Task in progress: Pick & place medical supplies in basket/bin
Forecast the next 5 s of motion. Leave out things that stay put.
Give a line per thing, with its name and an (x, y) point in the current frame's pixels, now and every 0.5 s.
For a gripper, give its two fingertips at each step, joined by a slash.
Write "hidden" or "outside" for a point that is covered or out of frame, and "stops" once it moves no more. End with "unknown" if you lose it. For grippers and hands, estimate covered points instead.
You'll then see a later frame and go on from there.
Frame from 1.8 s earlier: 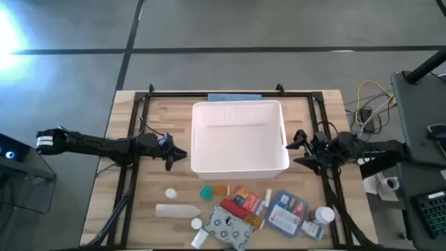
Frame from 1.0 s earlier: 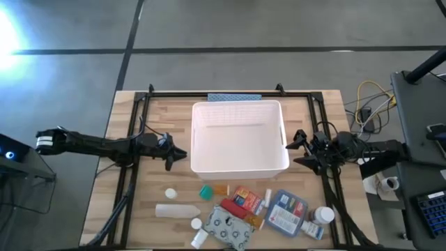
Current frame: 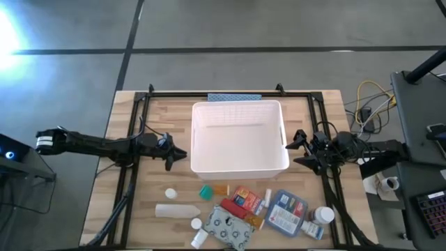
robot's left gripper: (186, 153)/(187, 156) (186, 153)/(187, 156) (186, 153)/(187, 156) (186, 153)/(187, 156) (186, 153)/(187, 155) (186, 154)/(187, 155) (187, 159)/(188, 160) (173, 171)/(174, 173) (174, 183)/(176, 189) (174, 196)/(175, 206) (169, 189)/(172, 199)

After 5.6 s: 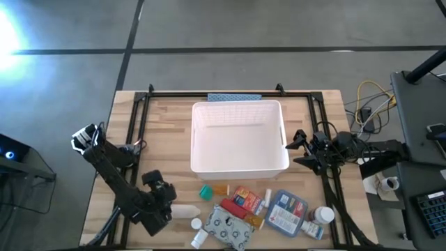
small white pill bottle: hidden (171, 194) (173, 196) hidden (178, 176) (199, 147) hidden hidden hidden hidden hidden
robot's left gripper: (168, 184)/(172, 200) (167, 183)/(171, 198) (172, 188)/(177, 201) (173, 189)/(175, 196) (180, 169)/(185, 177) (206, 129)/(213, 136) (212, 123)/(220, 133) (217, 123)/(226, 136) (217, 127)/(226, 141) stops
robot's right gripper: (293, 159)/(285, 148) (293, 159)/(285, 148) (293, 159)/(285, 148) (293, 159)/(285, 148) (293, 159)/(285, 148) (293, 159)/(285, 148) (293, 159)/(285, 148) (293, 159)/(286, 148) (303, 111)/(297, 114) (308, 111)/(300, 112) (296, 135)/(290, 130)

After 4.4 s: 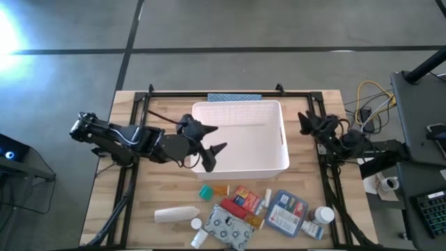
white bottle with maroon label: (321, 215) (321, 215) (321, 215) (321, 215) hidden hidden hidden hidden (294, 167) (273, 148) (254, 143)
robot's left gripper: (217, 128)/(226, 142) (216, 129)/(225, 143) (214, 130)/(222, 144) (212, 136)/(220, 150) (212, 142)/(219, 157) (212, 143)/(220, 157) (212, 144)/(220, 159) (212, 144)/(220, 159) (212, 144)/(220, 159) (212, 145)/(220, 159) (211, 148)/(219, 162)
robot's right gripper: (305, 111)/(298, 113) (314, 125)/(301, 120) (298, 154)/(304, 147) (315, 188)/(323, 179) (325, 217)/(334, 207) (322, 226)/(331, 212) (322, 226)/(329, 209) (323, 214)/(332, 204) (300, 193)/(307, 187) (270, 146)/(278, 140) (251, 143)/(263, 133)

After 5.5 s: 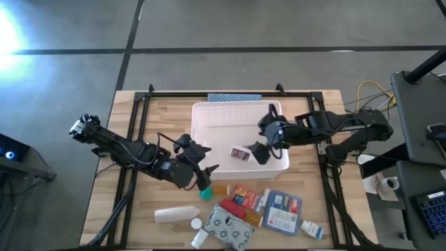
white bottle with maroon label: (244, 154) (244, 154) (243, 159) (241, 165) stops
white bottle with teal label: (311, 229) (311, 229) (311, 229) hidden hidden hidden hidden hidden hidden (282, 160) (263, 137)
robot's right gripper: (250, 148)/(260, 136) (278, 182)/(287, 167) (292, 205)/(299, 189) (295, 225)/(301, 209) (310, 236)/(316, 220) (312, 239)/(319, 225) (311, 233)/(318, 219) (311, 235)/(316, 228) (301, 226)/(307, 221) (276, 160)/(280, 156) (251, 144)/(258, 138)

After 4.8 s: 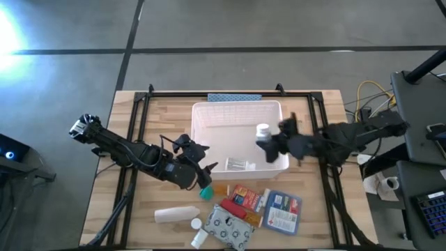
white bottle with maroon label: (240, 165) (240, 165) (240, 165) (240, 165) (240, 165) (240, 165) (240, 165) (240, 165) (240, 165) (239, 165) (232, 162)
translucent squeeze bottle: (176, 214) (176, 214) (176, 214) (176, 214) (175, 212) (174, 210) (172, 208) (179, 169) (212, 139) (231, 141) (228, 142)
robot's left gripper: (209, 148)/(217, 161) (203, 144)/(213, 155) (190, 146)/(198, 158) (175, 177)/(178, 191) (174, 202)/(174, 216) (173, 206)/(175, 220) (168, 209)/(168, 213) (179, 167)/(180, 173) (216, 140)/(218, 145) (223, 129)/(228, 143) (209, 132)/(214, 148)
robot's right gripper: (256, 142)/(262, 138) (259, 144)/(268, 134) (261, 131)/(272, 118) (269, 127)/(281, 115) (267, 129)/(280, 116) (266, 129)/(278, 117) (267, 130)/(278, 117) (267, 129)/(278, 116) (267, 129)/(278, 116) (267, 130)/(278, 118) (283, 153)/(293, 140)

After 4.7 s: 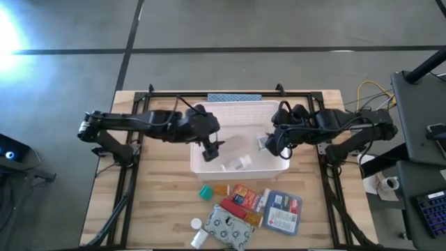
white bottle with maroon label: (237, 165) (229, 160) (224, 157) (224, 157) (224, 157) (224, 157) (224, 157) (224, 157) (225, 157) (228, 157) (232, 157)
translucent squeeze bottle: (227, 144) (228, 141) (229, 139) (229, 139) (229, 139) (229, 139) (229, 139) (229, 139) (230, 139) (232, 138) (235, 138)
robot's left gripper: (218, 126)/(223, 141) (204, 136)/(209, 152) (200, 146)/(205, 161) (199, 157)/(204, 172) (195, 166)/(200, 181) (183, 182)/(191, 193) (189, 189)/(196, 196) (196, 190)/(205, 199) (202, 189)/(211, 196) (206, 185)/(216, 191) (200, 183)/(205, 187)
robot's right gripper: (268, 135)/(278, 122) (290, 166)/(300, 153) (298, 197)/(309, 185) (300, 211)/(310, 199) (294, 217)/(303, 206) (292, 213)/(301, 202) (291, 212)/(300, 201) (286, 207)/(295, 197) stops

